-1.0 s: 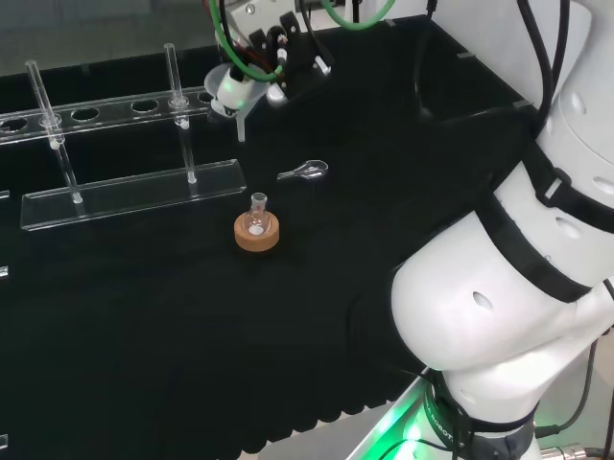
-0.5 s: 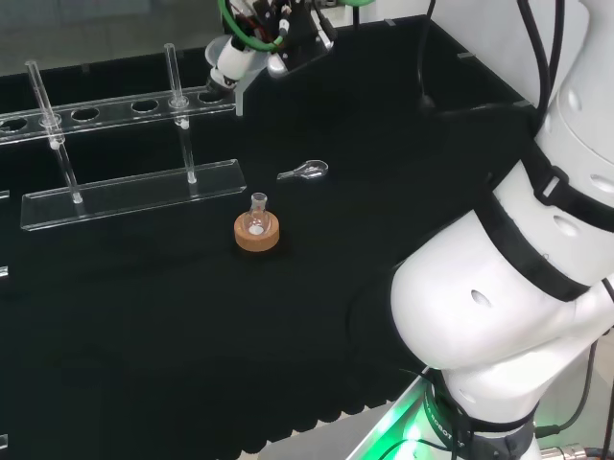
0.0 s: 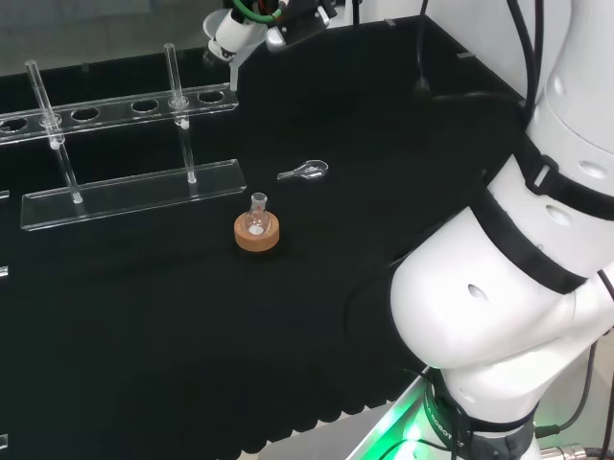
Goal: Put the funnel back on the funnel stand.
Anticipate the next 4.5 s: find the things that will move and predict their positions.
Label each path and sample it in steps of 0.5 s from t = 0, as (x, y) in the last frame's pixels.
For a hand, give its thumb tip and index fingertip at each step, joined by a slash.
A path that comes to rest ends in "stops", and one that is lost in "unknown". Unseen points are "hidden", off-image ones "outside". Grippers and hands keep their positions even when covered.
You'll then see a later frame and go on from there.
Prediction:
translucent plastic funnel: (234, 39) (227, 33) (214, 35) (217, 38) (219, 48) (217, 55) (214, 64) (209, 85) stops
robot hand: (209, 60)/(231, 15) (202, 52)/(224, 9) (192, 53)/(213, 11) (194, 54)/(215, 13) (197, 65)/(215, 23) (197, 73)/(213, 29) (196, 84)/(209, 36) (190, 92)/(201, 36) (192, 79)/(202, 19) (213, 63)/(229, 4)

